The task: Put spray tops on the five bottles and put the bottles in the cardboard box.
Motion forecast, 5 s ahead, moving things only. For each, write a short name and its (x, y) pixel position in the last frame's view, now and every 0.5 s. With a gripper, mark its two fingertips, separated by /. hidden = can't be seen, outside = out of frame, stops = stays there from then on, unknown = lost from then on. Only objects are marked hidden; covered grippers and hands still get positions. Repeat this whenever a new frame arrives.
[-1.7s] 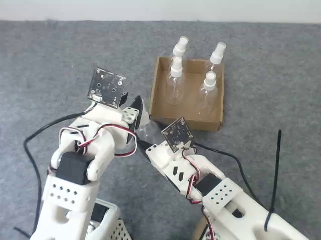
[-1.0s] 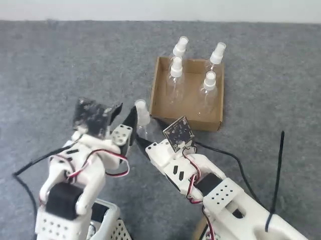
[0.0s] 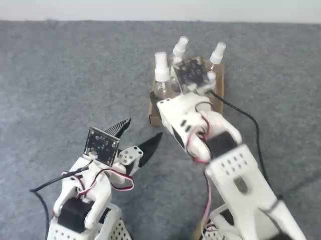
clear spray bottle: (164, 86) (164, 92) (164, 99) (178, 94) (189, 90) (188, 91) (187, 94) (186, 97) (186, 97) (188, 98) (189, 101)
clear spray bottle: (208, 94) (208, 94) (208, 94) (208, 94) (208, 94) (208, 94) (209, 94) (211, 93) (211, 93) (214, 91) (217, 86)
left gripper: (131, 118)/(162, 132) (133, 117)/(164, 133) (135, 117)/(166, 135) (113, 110)/(129, 118) (103, 107)/(106, 107) (105, 107)/(108, 107) stops
right gripper: (151, 92)/(174, 83) (151, 98)/(173, 89) (150, 104)/(173, 95) (164, 95)/(188, 89) (176, 84)/(199, 83) (176, 85)/(199, 85) (175, 90)/(196, 89) (175, 95)/(196, 93) (175, 95)/(196, 93) (177, 94)/(202, 92) (174, 94)/(206, 91)

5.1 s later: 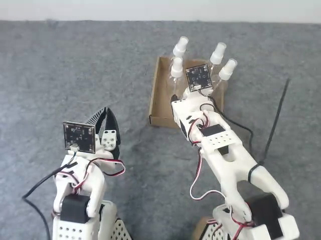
left gripper: (105, 107)/(108, 107) (105, 107)/(108, 107) (105, 107)/(108, 107) (105, 107)/(108, 107) (105, 107)/(108, 107) (105, 101)/(108, 101) (85, 115)/(88, 114) (80, 128)/(83, 127) (82, 138)/(85, 137) (83, 145)/(87, 144) (84, 149)/(87, 148)
right gripper: (174, 94)/(207, 91) (174, 94)/(207, 90) (174, 90)/(207, 85) (177, 81)/(212, 77) (195, 83)/(232, 80) (224, 121)/(260, 117) (227, 137)/(258, 131) (227, 147)/(249, 141) (226, 153)/(238, 149) (226, 159)/(233, 156) (227, 163)/(231, 161)

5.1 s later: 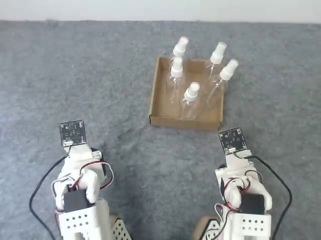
right gripper: (227, 163)/(231, 161) (224, 149)/(238, 145) (240, 118)/(266, 113) (238, 96)/(266, 96) (235, 81)/(264, 84) (229, 76)/(256, 80) (223, 76)/(250, 79) (221, 80)/(245, 83) (221, 80)/(242, 83) (220, 80)/(233, 82) (214, 80)/(226, 81)

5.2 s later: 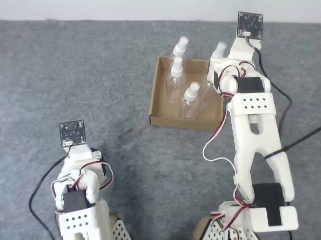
clear spray bottle: (212, 87) (211, 88) (210, 89) (211, 92) (212, 94) stops
right gripper: (212, 80)/(224, 81) (210, 80)/(222, 80) (209, 80)/(221, 80) (209, 83)/(221, 83) (209, 84)/(226, 83) (212, 83)/(236, 82) (218, 104)/(241, 102) (226, 129)/(245, 127) (233, 155)/(249, 152) (239, 170)/(248, 167) (239, 171)/(246, 169)

